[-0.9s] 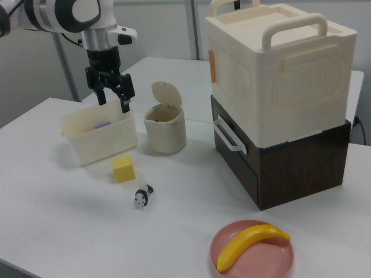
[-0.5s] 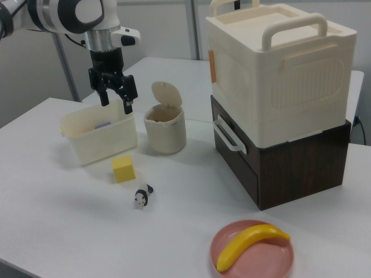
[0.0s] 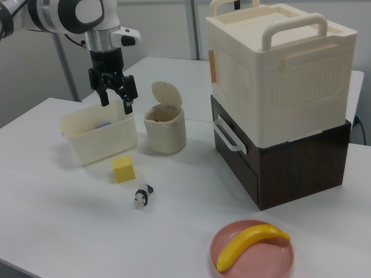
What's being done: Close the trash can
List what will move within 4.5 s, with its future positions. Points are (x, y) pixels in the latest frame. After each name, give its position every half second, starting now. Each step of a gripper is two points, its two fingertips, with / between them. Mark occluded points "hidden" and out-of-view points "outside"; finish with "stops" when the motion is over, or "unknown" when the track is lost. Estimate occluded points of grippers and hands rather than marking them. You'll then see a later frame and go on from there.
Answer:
gripper: (130, 113)/(108, 106) (128, 114)/(111, 110) (133, 94)/(133, 94) (155, 73)/(155, 73) (167, 70)/(167, 70) (165, 92)/(165, 92) (159, 116)/(159, 115) (158, 118)/(158, 118) (147, 98)/(134, 95) (122, 112)/(98, 108)

